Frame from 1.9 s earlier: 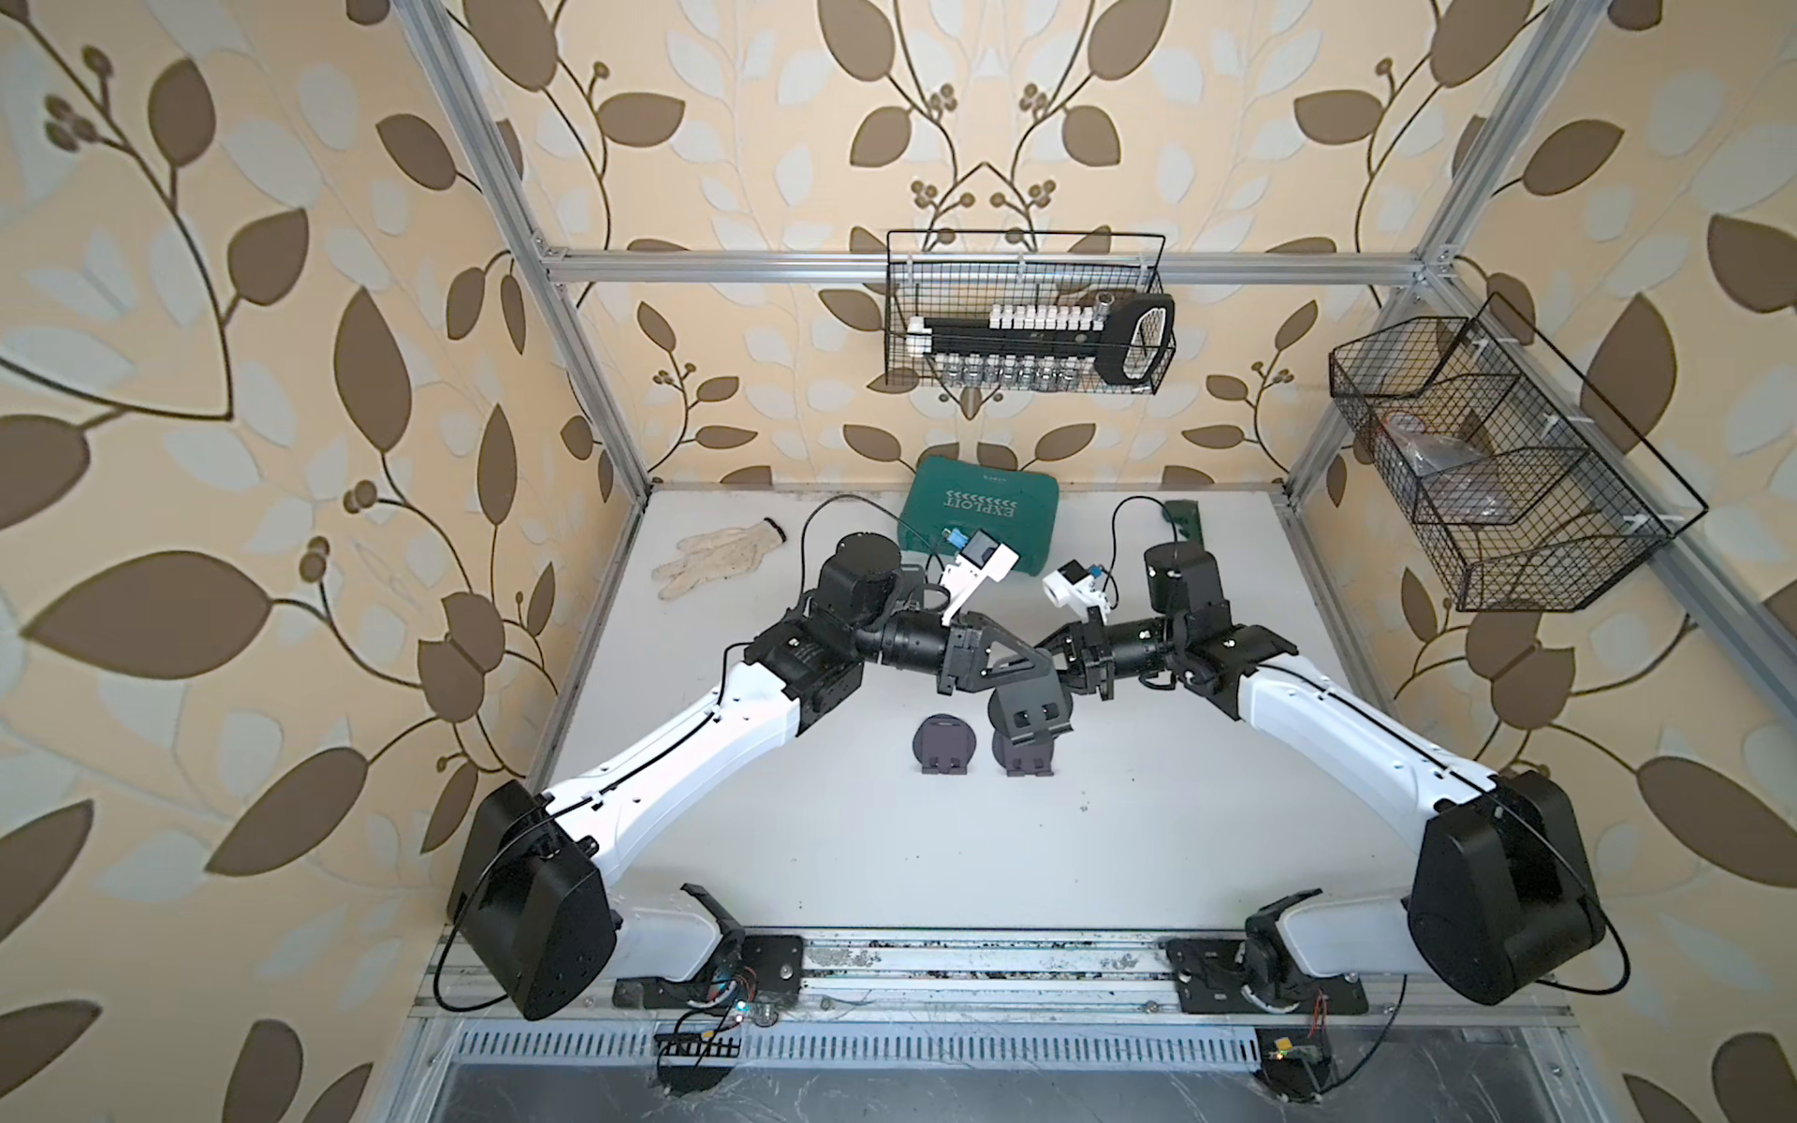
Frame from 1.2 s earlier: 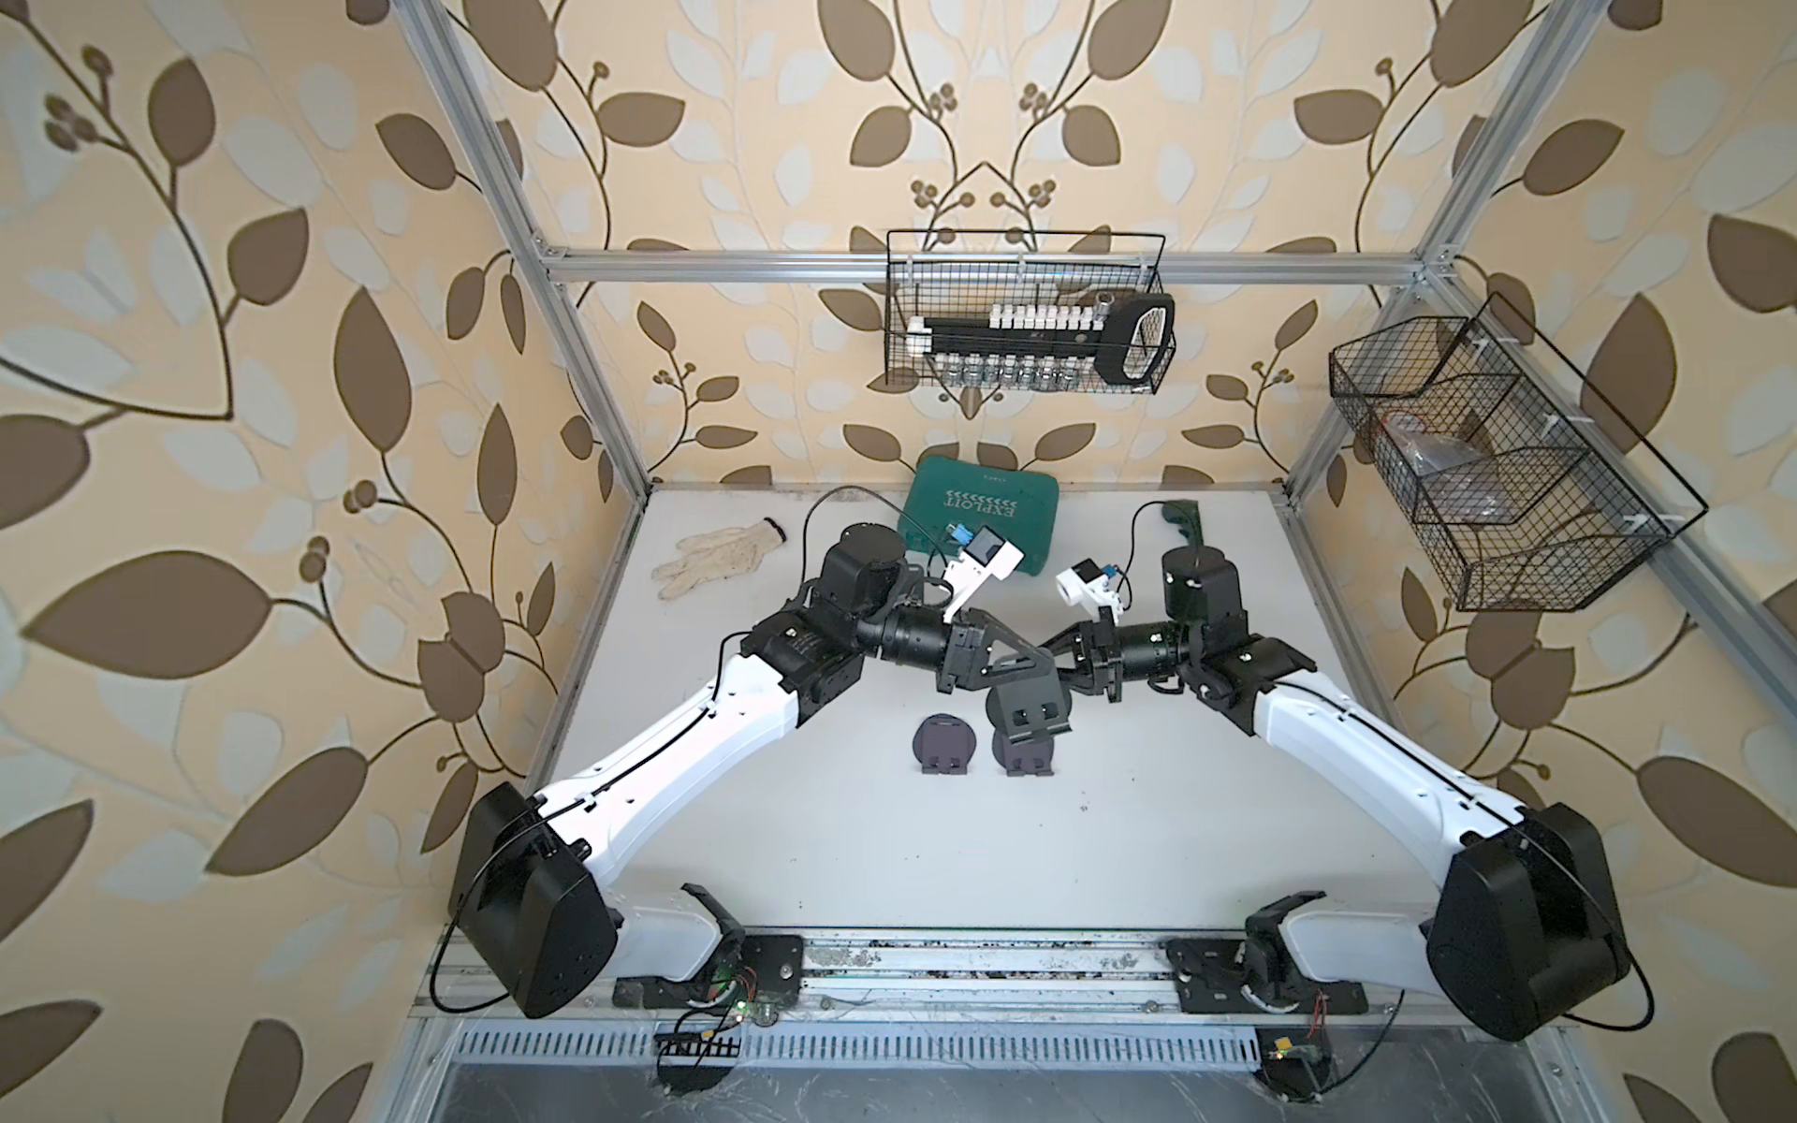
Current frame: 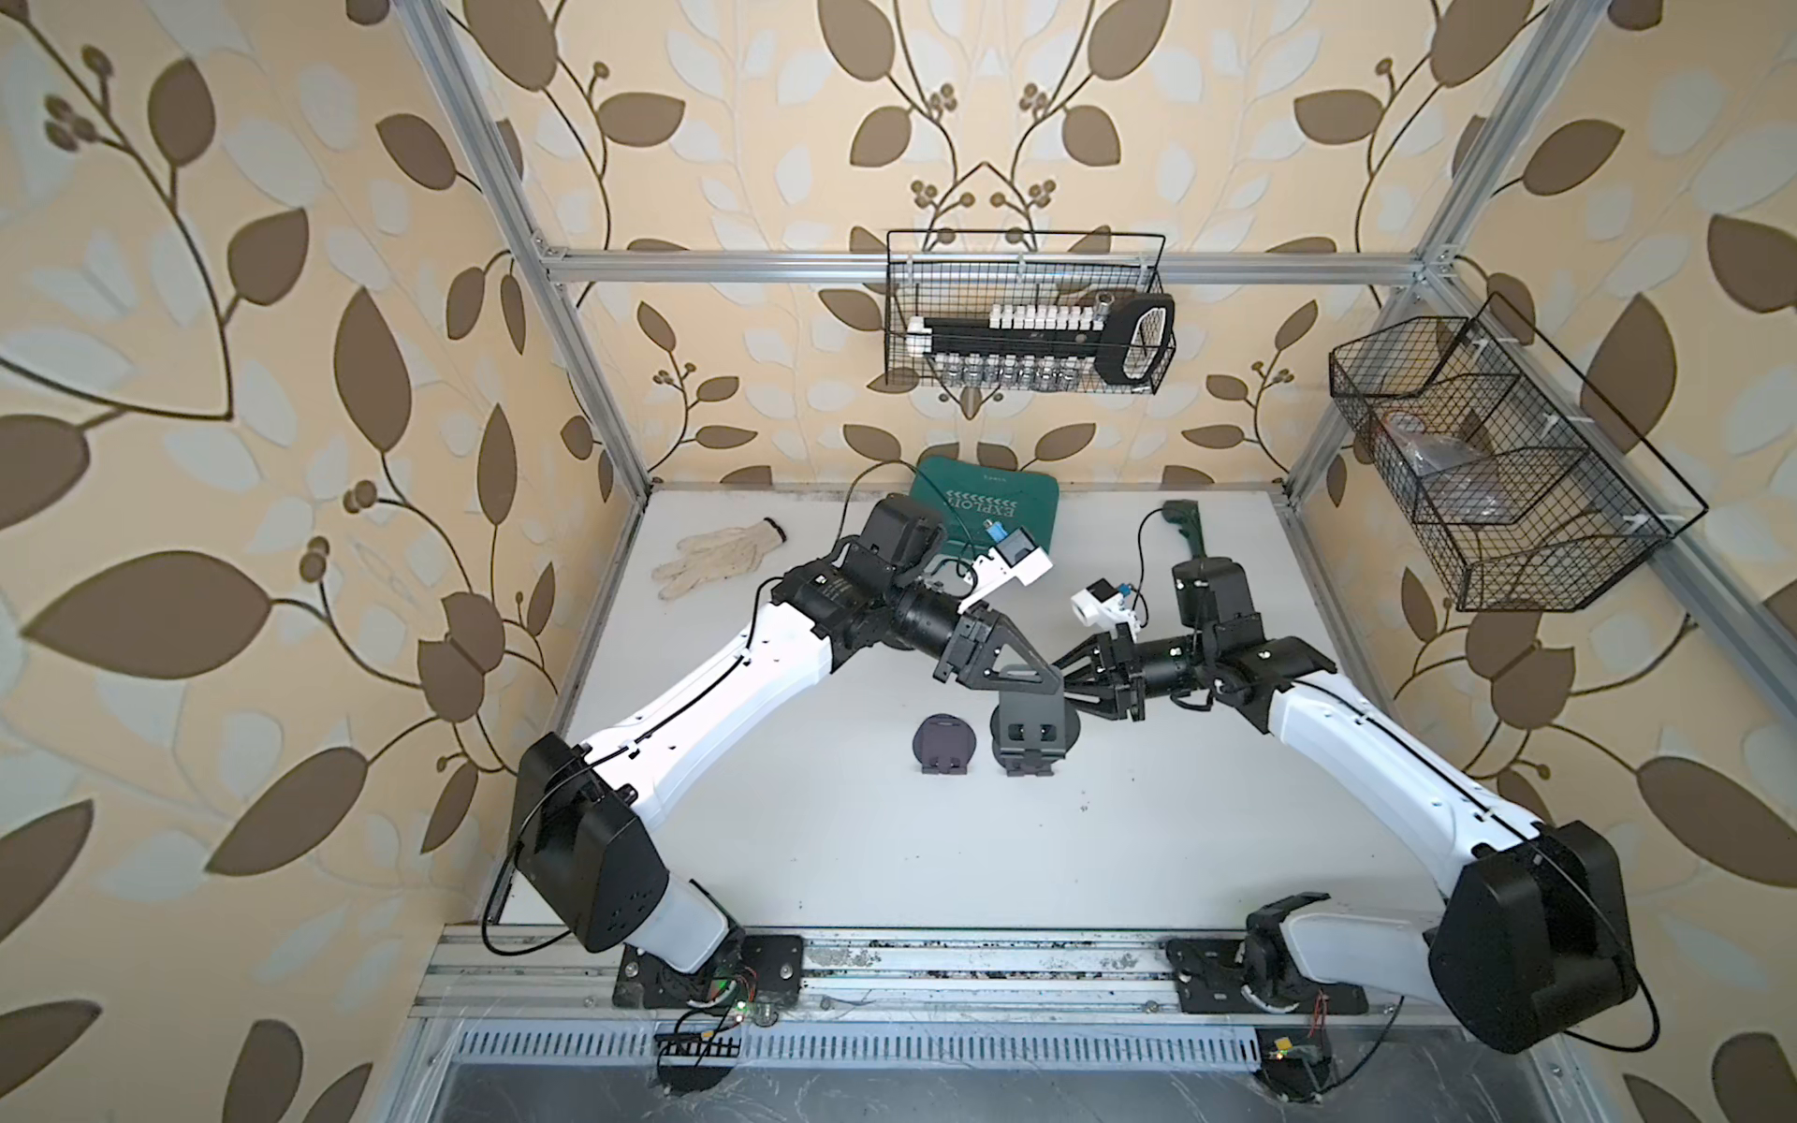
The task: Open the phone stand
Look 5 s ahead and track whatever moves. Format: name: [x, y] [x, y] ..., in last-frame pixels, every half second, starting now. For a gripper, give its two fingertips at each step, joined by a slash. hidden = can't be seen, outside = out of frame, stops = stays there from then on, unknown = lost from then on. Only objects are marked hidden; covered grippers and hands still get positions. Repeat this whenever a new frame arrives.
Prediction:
dark grey phone stand: [1033, 722] [1030, 727] [1039, 744] [1034, 765] [1014, 845] [1014, 856] [1014, 856] [1014, 856] [1014, 865] [1000, 893] [1017, 841]
robot's left gripper: [1057, 687]/[1057, 687] [1058, 699]/[1058, 700] [1072, 714]/[1072, 714] [1075, 730]/[1075, 730] [1075, 713]/[1078, 718] [973, 676]/[1004, 687] [857, 667]/[897, 661] stops
robot's right gripper: [1040, 680]/[1043, 693] [1046, 684]/[1050, 698] [1026, 715]/[1031, 725] [1014, 723]/[1015, 724] [1012, 707]/[1013, 709] [1024, 691]/[1039, 698] [1007, 864]/[1036, 832] [983, 870]/[1014, 831] [1001, 866]/[1009, 855] [1009, 851]/[1011, 848] [1033, 810]/[1051, 797]

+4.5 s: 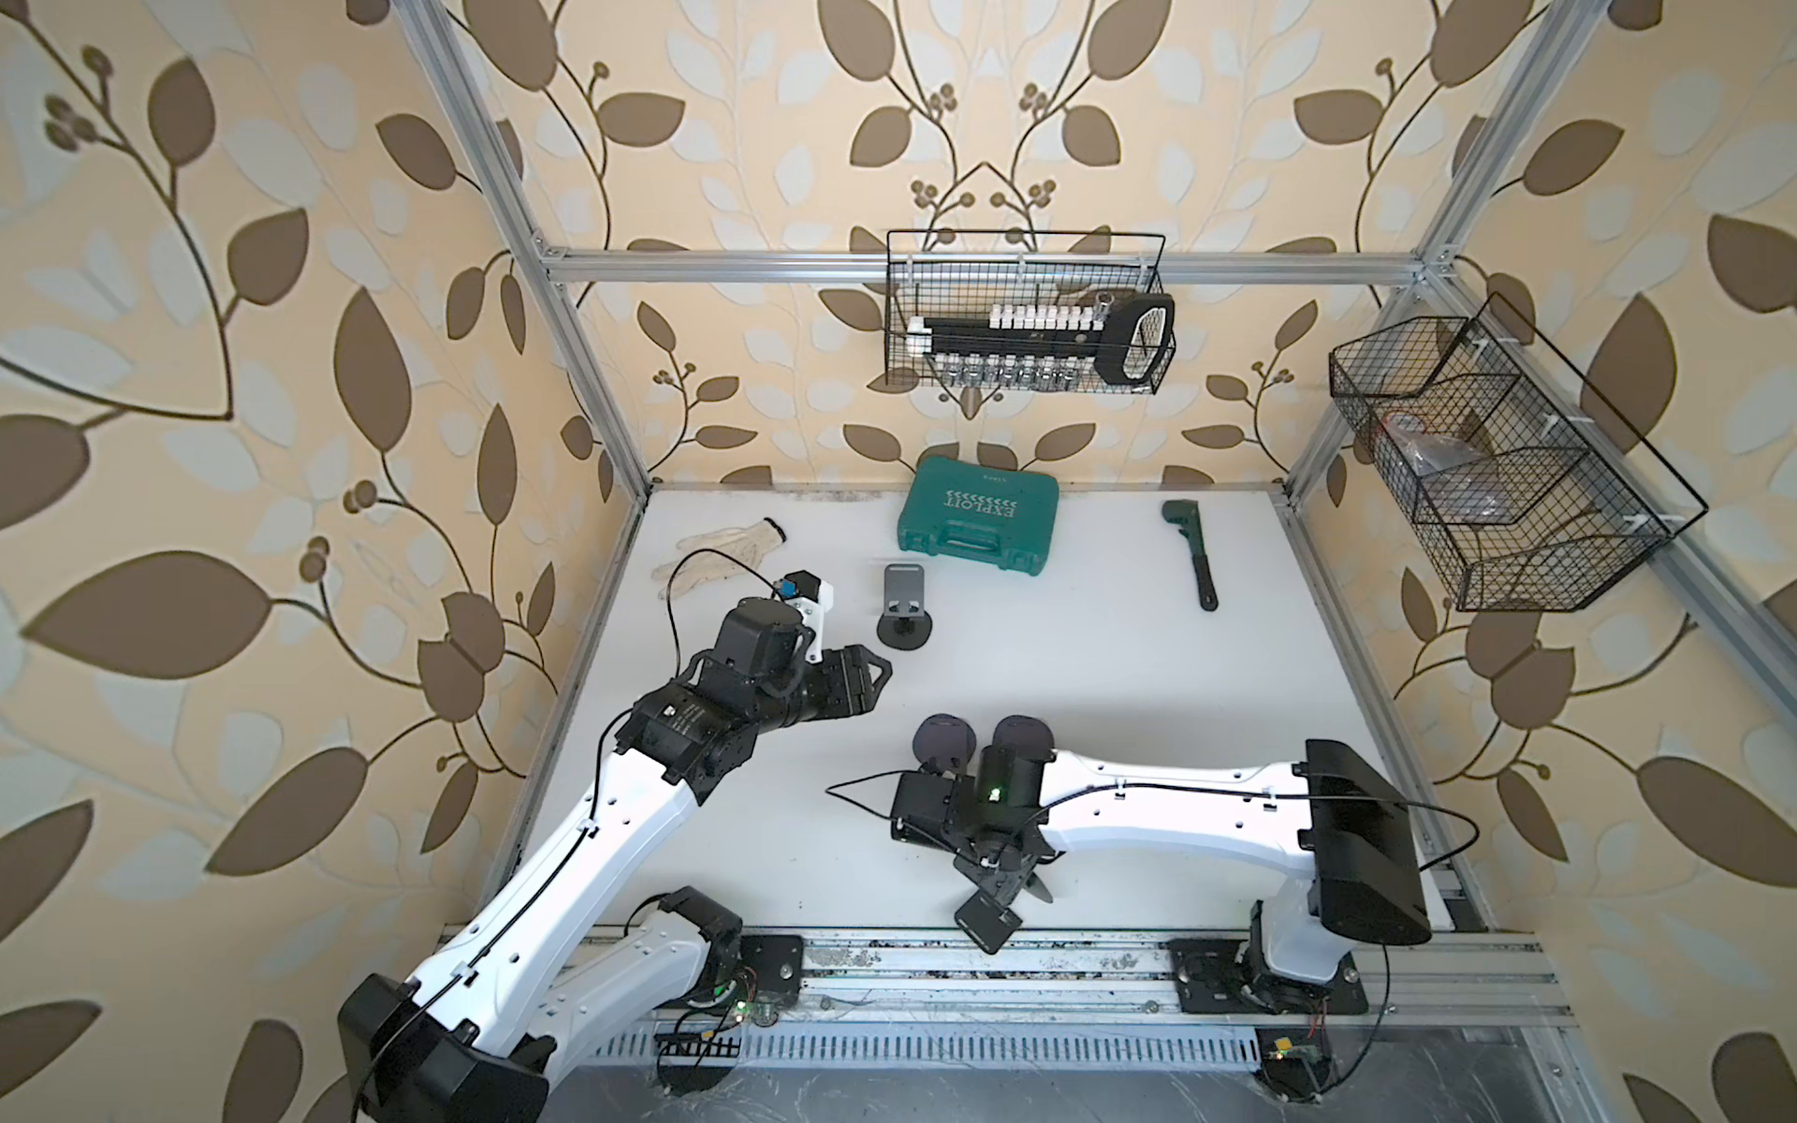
dark grey phone stand: [1000, 893] [1017, 841] [1021, 833] [1022, 831] [1022, 831] [1022, 831] [1020, 826] [1028, 748] [1026, 749] [1022, 764] [1017, 770]
robot's left gripper: [849, 675]/[889, 670] [854, 668]/[893, 666] [927, 768]/[959, 774] [963, 818]/[999, 833] [988, 805]/[1025, 819] [1008, 807]/[1042, 819] [1032, 815]/[1034, 815] [1023, 716]/[1024, 717] [1028, 749]/[1028, 750] [1024, 757]/[1025, 757] [1023, 763]/[1023, 763]
robot's right gripper: [1009, 851]/[1011, 848] [1033, 810]/[1051, 797] [1045, 791]/[1072, 779] [1065, 727]/[1089, 733] [1069, 715]/[1093, 724] [1069, 711]/[1092, 720] [1069, 707]/[1091, 715] [1070, 716]/[1083, 721] [1058, 710]/[1068, 719] [1058, 727]/[1065, 734] [1034, 751]/[1042, 757]

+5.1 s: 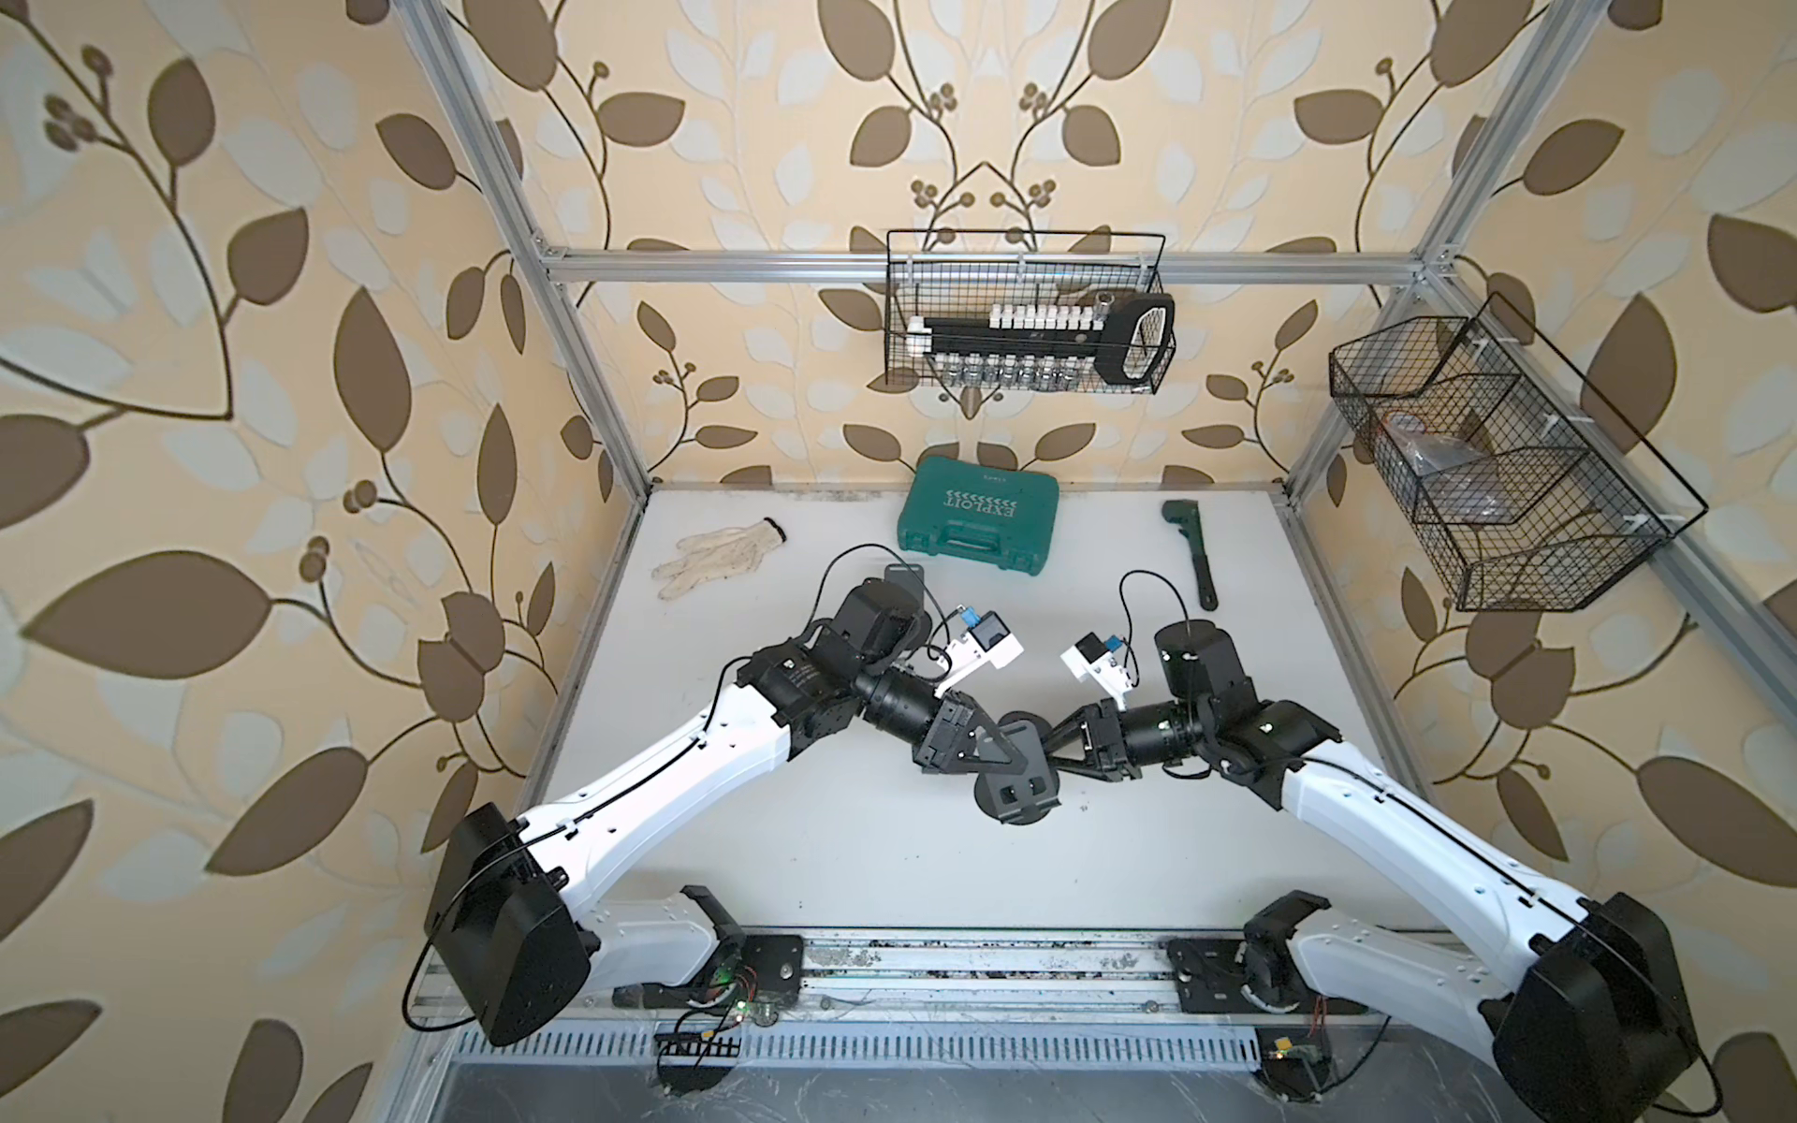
dark grey phone stand: [1016, 772] [1007, 781] [997, 726] [992, 690] [988, 710] [984, 717] [976, 722] [969, 709] [962, 696] [973, 690] [1008, 677]
robot's left gripper: [1022, 764]/[1022, 765] [1018, 772]/[1018, 772] [1000, 706]/[1001, 706] [1005, 673]/[1005, 674] [996, 700]/[996, 701] [995, 705]/[995, 705] [990, 715]/[990, 715] [993, 693]/[994, 694] [985, 677]/[985, 677] [992, 674]/[993, 675] [1042, 670]/[1042, 671]
robot's right gripper: [1030, 754]/[1038, 759] [1005, 765]/[1006, 766] [1027, 732]/[1028, 732] [1038, 736]/[1050, 738] [1018, 717]/[1021, 719] [997, 730]/[1001, 730] [980, 733]/[980, 733] [987, 721]/[988, 720] [962, 709]/[962, 710] [973, 713]/[973, 714] [1055, 666]/[1060, 673]

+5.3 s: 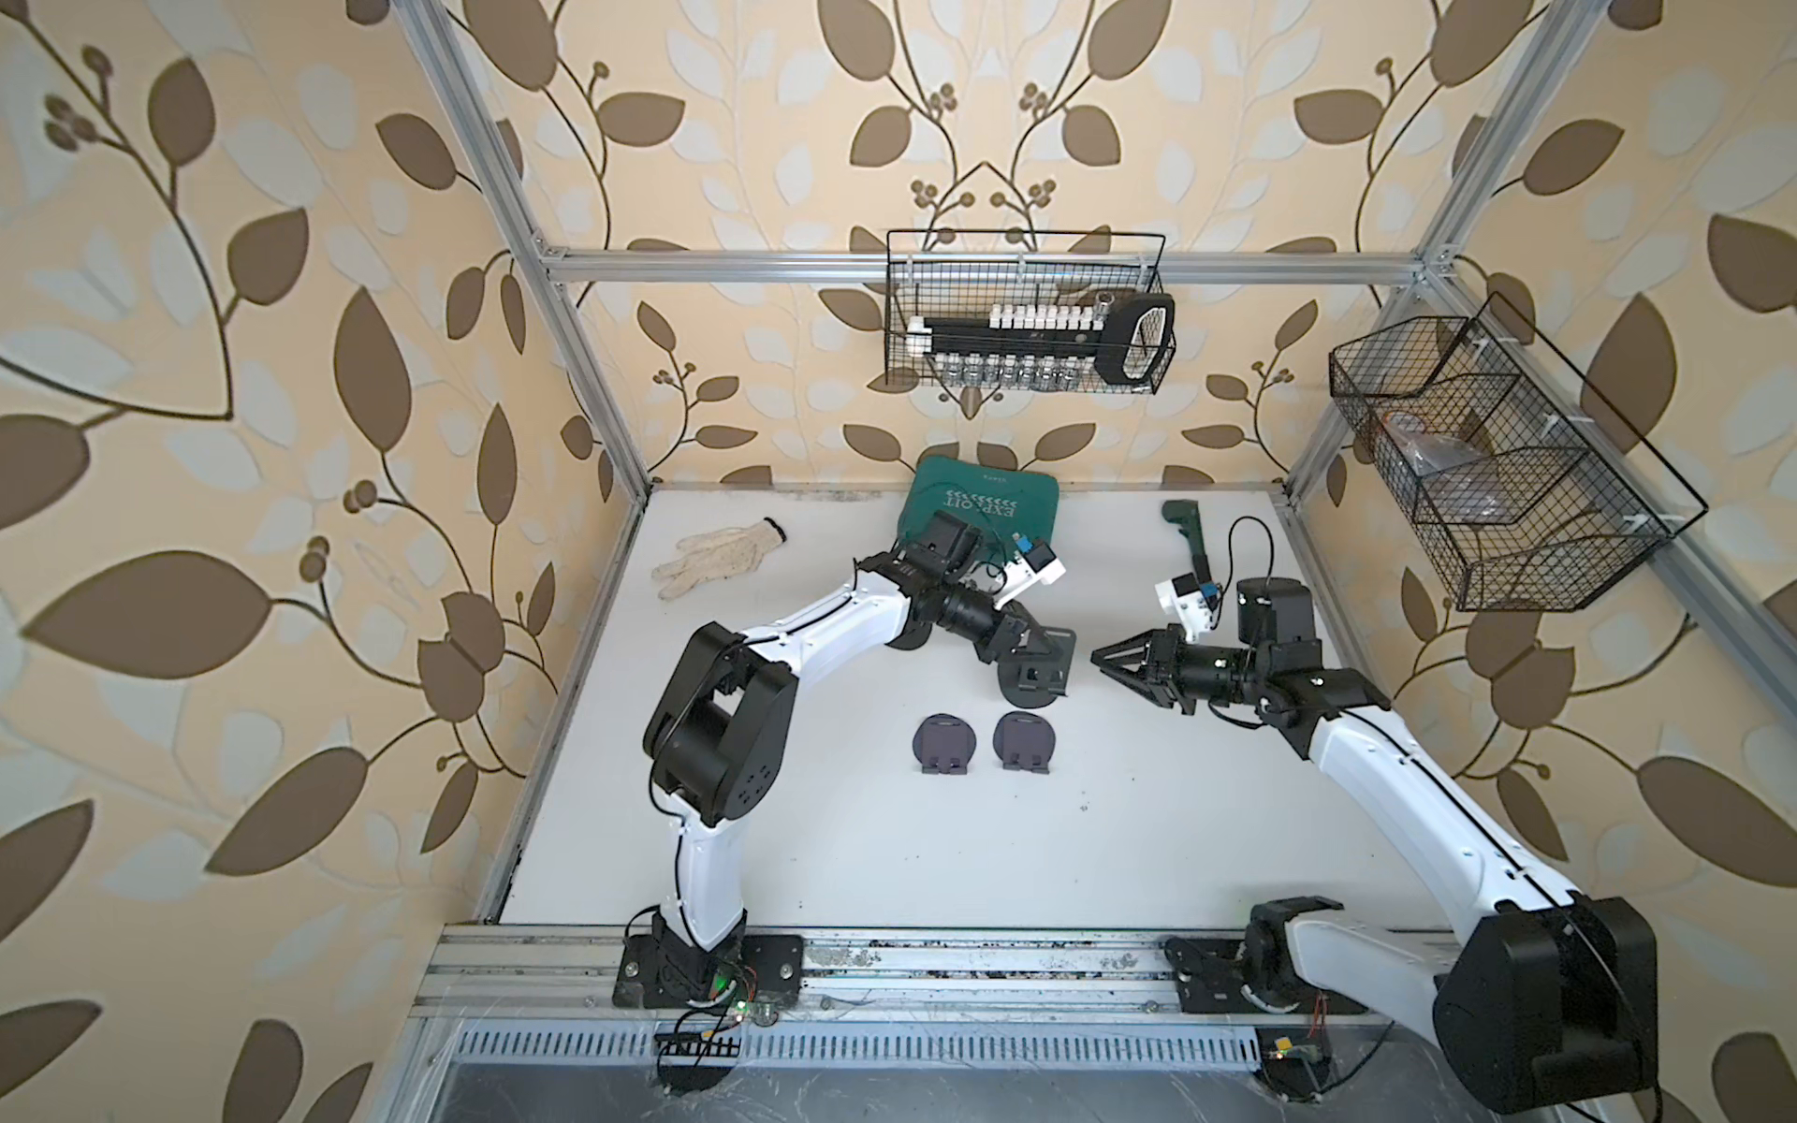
dark grey phone stand: [1036, 665] [1025, 623] [1008, 626] stops
robot's left gripper: [1060, 655]/[1060, 656] [1046, 611]/[1046, 611] [1022, 611]/[1032, 619] [1011, 559]/[1032, 576] [965, 555]/[998, 567] [932, 704]/[967, 714] [921, 729]/[953, 733] [913, 726]/[942, 725] [927, 730]/[951, 730] [941, 734]/[956, 734] [966, 729]/[967, 729]
robot's right gripper: [1095, 658]/[1102, 666] [1103, 658]/[1112, 666] [1106, 651]/[1115, 659] [1123, 634]/[1134, 640] [1145, 626]/[1162, 630] [1104, 654]/[1145, 649] [1058, 670]/[1113, 663] [1036, 673]/[1090, 664] [1021, 675]/[1073, 669] [1021, 688]/[1071, 683] [1021, 689]/[1068, 684]

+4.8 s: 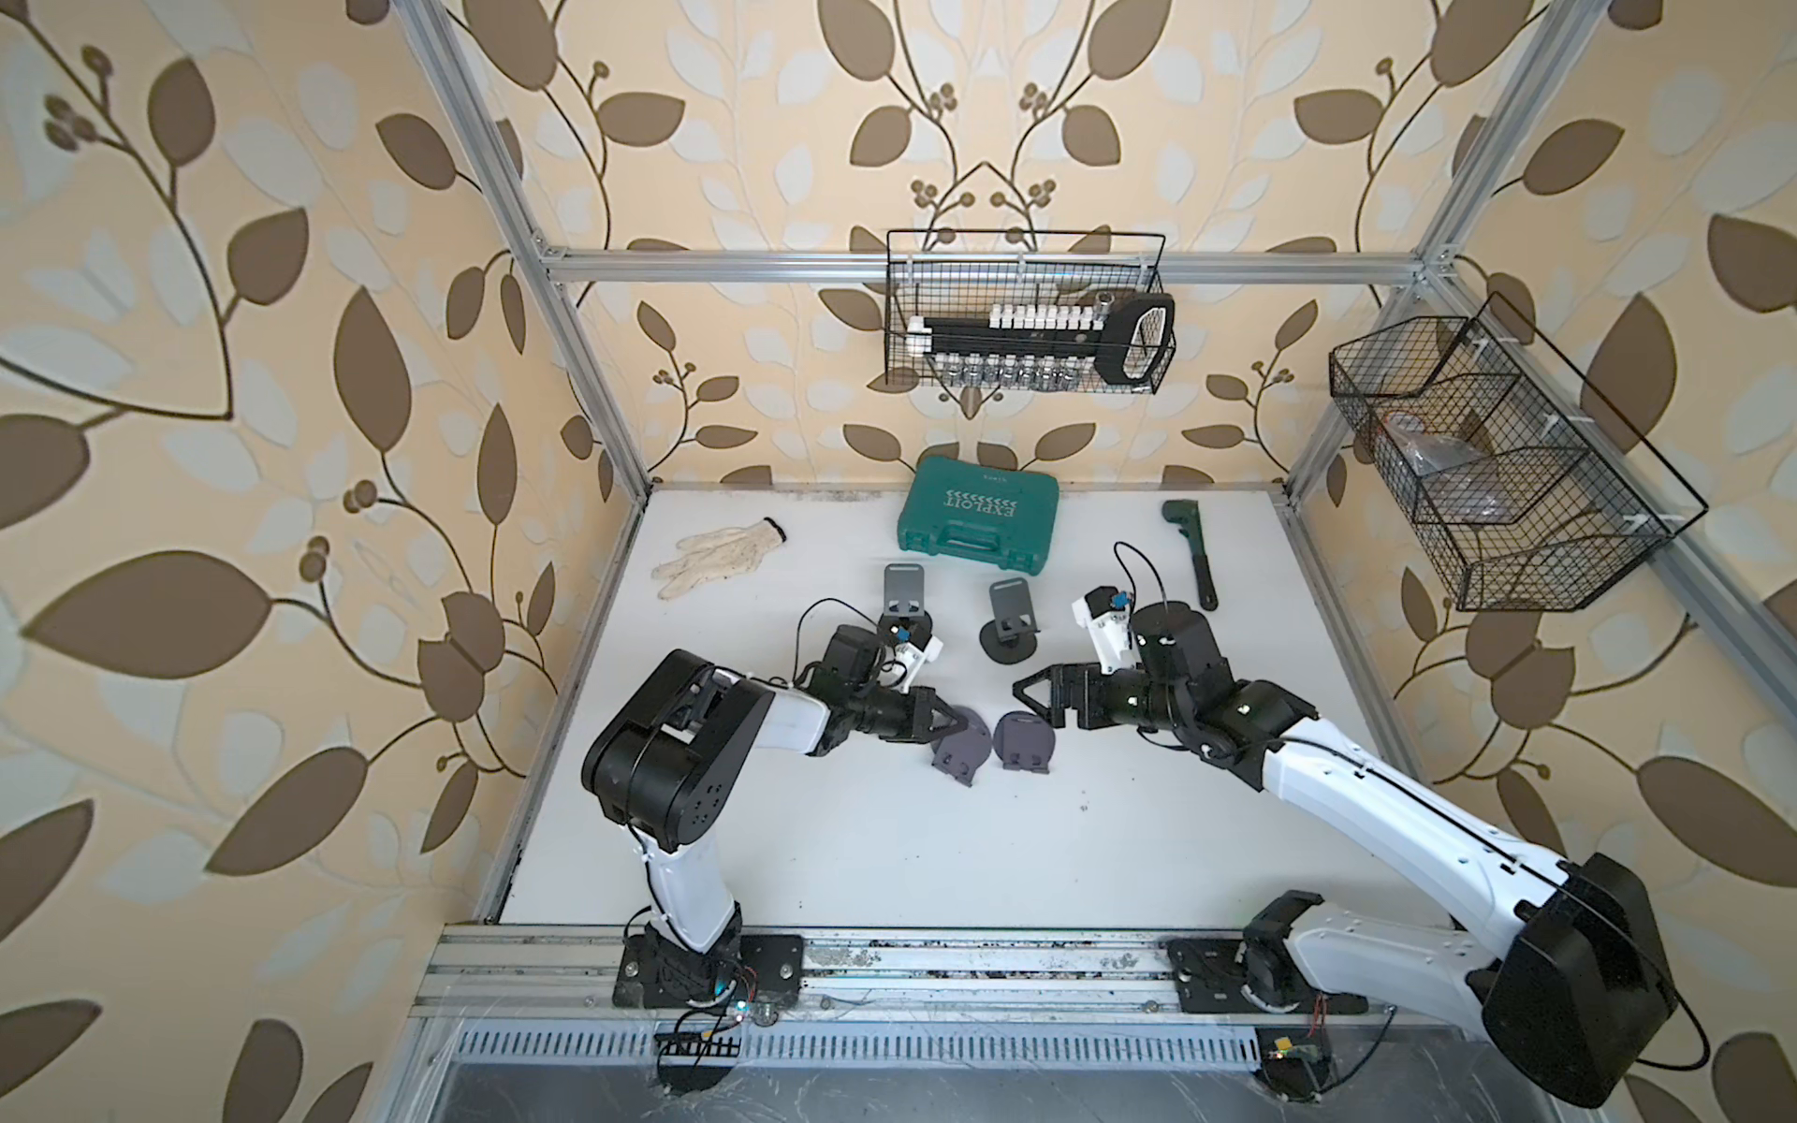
purple phone stand: [957, 744] [954, 733] [951, 687] [950, 686] [955, 693] [959, 700] [957, 689] [957, 691] stops
robot's left gripper: [963, 726]/[964, 726] [958, 704]/[958, 704] [944, 662]/[945, 661] [942, 660]/[943, 660] [945, 664]/[946, 664] [957, 675]/[958, 675] [964, 652]/[964, 651] stops
robot's right gripper: [1019, 689]/[1070, 684] [1037, 685]/[1075, 684] [1010, 717]/[1025, 715] [996, 715]/[1007, 713] [991, 714]/[1003, 712] [980, 706]/[991, 704] [964, 700]/[965, 700] [965, 706]/[965, 706] [962, 717]/[962, 717] stops

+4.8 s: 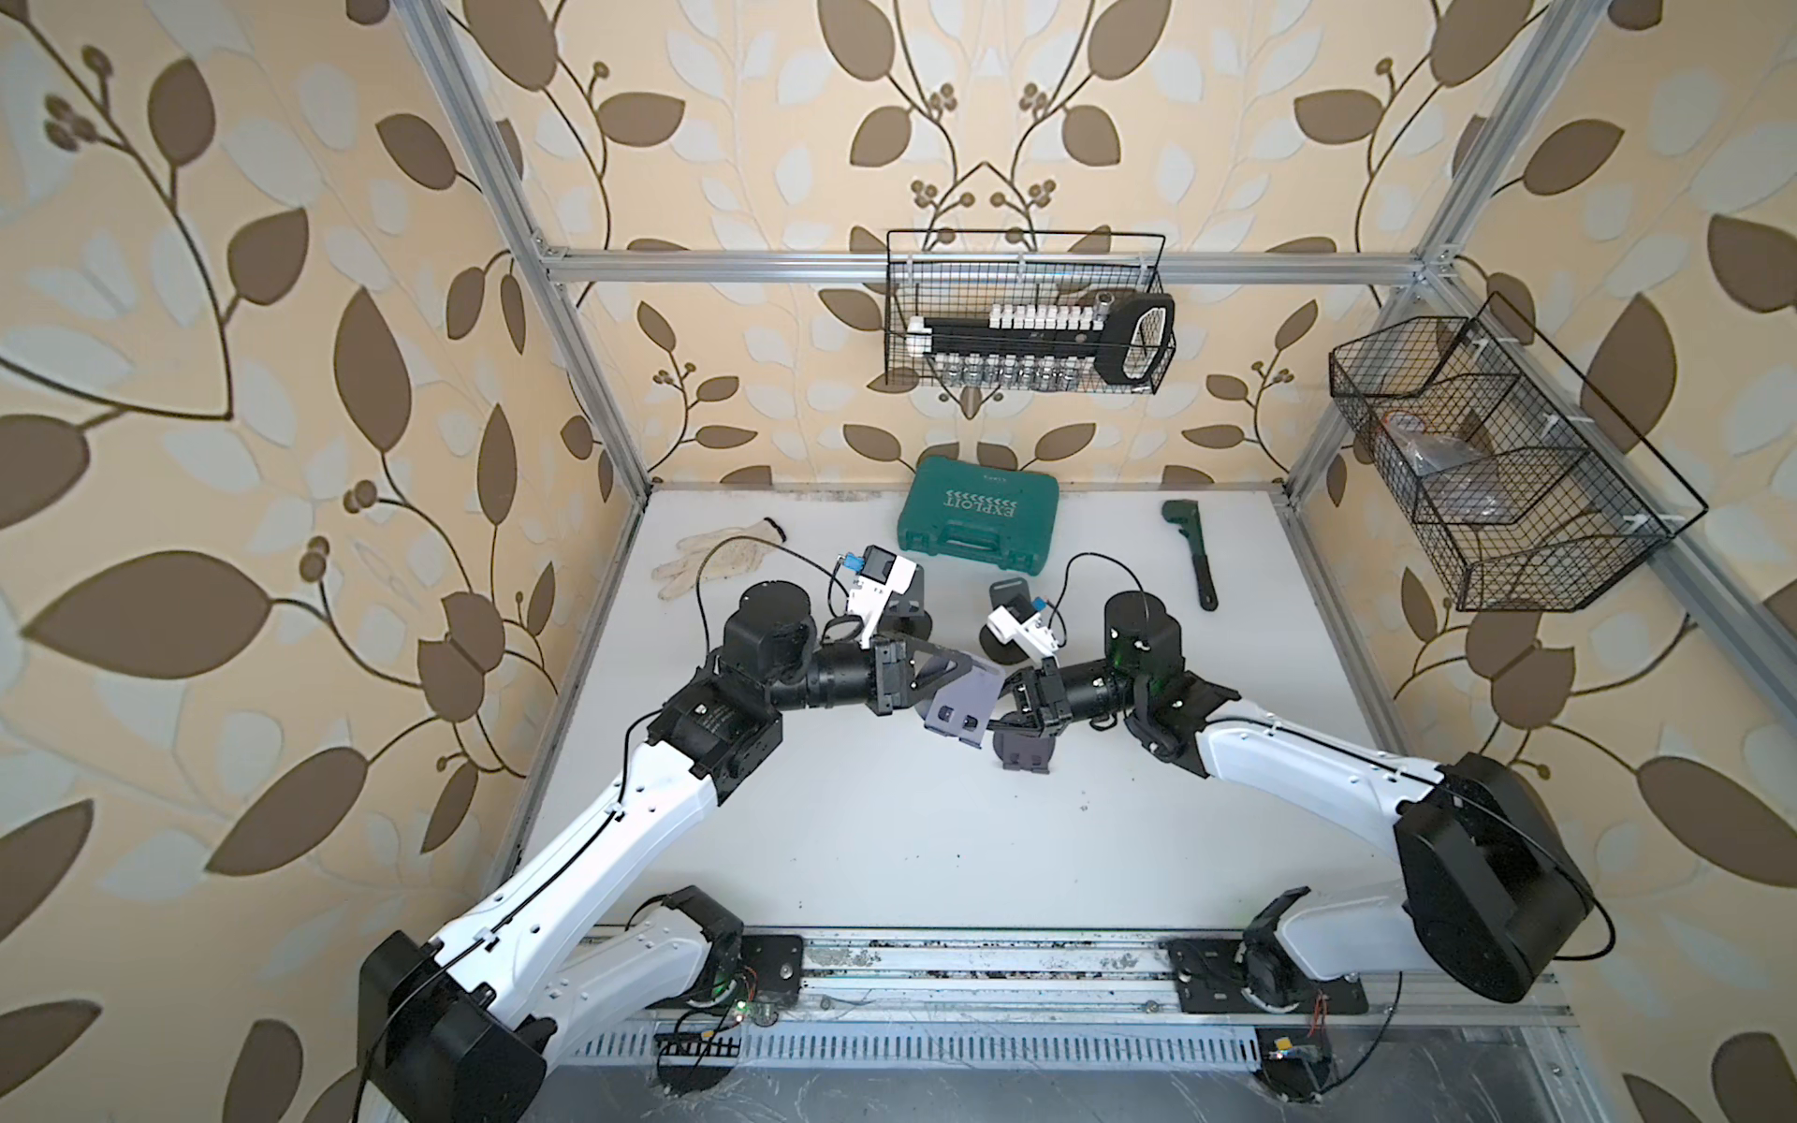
robot's left gripper: [967, 659]/[968, 659] [967, 666]/[967, 667] [961, 670]/[962, 671] [966, 657]/[967, 658] [964, 656]/[965, 657] [954, 655]/[954, 655] [939, 673]/[940, 673] [915, 647]/[930, 655] [1005, 641]/[1029, 653] [1027, 718]/[1056, 728] [1008, 718]/[1039, 729]
robot's right gripper: [965, 720]/[965, 721] [968, 740]/[968, 741] [972, 740]/[972, 741] [976, 716]/[977, 717] [1060, 674]/[1065, 678] [1071, 678]/[1076, 681] [1064, 675]/[1068, 678] [1065, 672]/[1069, 675] [1095, 664]/[1099, 666] [1117, 724]/[1122, 727] [1109, 726]/[1114, 729]

